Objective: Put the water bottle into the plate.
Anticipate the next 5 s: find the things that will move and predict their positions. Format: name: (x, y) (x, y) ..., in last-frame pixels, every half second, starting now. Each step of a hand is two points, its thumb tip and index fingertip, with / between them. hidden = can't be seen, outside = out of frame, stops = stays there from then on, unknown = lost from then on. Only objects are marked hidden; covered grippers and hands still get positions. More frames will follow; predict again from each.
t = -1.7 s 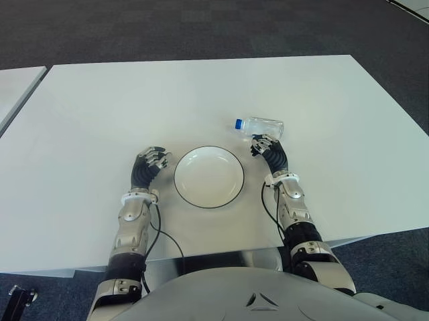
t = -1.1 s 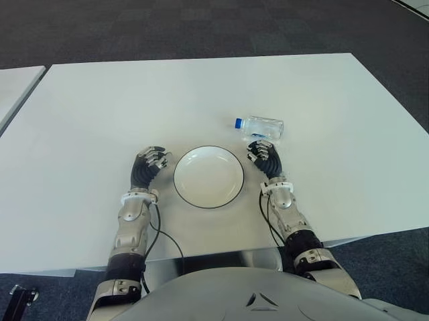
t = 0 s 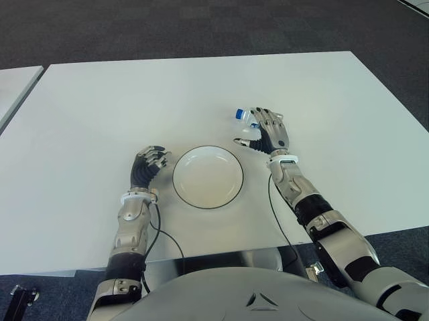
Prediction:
clear water bottle with blue cap: (260, 120) (260, 120) (259, 119) (261, 122) (264, 132) (265, 132) (265, 132) (266, 132) (268, 131) (270, 131) (268, 128)
right robot hand: (234, 140)/(251, 110) (234, 136)/(251, 108) (235, 132)/(251, 107) (236, 132)/(252, 108) (238, 140)/(254, 116) (242, 145)/(253, 117) (242, 145)/(253, 118) (243, 144)/(256, 120) (244, 141)/(260, 119) (244, 138)/(263, 117) (242, 132)/(261, 114)

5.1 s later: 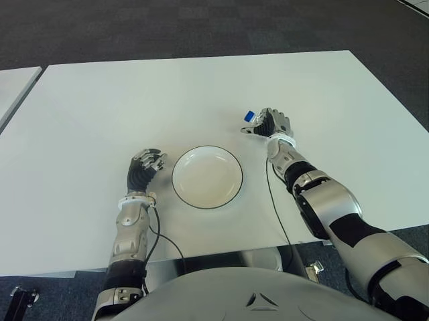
clear water bottle with blue cap: (267, 126) (253, 109) (239, 100) (224, 112) (217, 138) (213, 166) (212, 172) (214, 176) stops
right robot hand: (241, 130)/(260, 113) (227, 114)/(247, 94) (213, 109)/(231, 83) (202, 130)/(212, 97) (201, 164)/(199, 130) (205, 198)/(192, 165) (208, 205)/(191, 173) (212, 210)/(193, 178) (213, 212)/(187, 178) (213, 213)/(184, 178) (206, 213)/(178, 173)

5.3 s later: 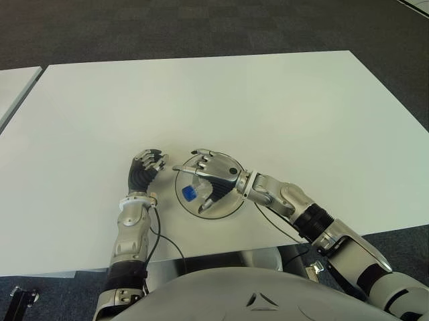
right robot hand: (200, 212)/(173, 168) (194, 204)/(175, 154) (193, 197)/(178, 148) (193, 195)/(179, 147) (193, 192)/(182, 141) (200, 167)/(210, 113) (220, 140)/(245, 94) (233, 140)/(253, 107) (246, 141)/(260, 119) (251, 142)/(259, 124) (255, 143)/(258, 130)

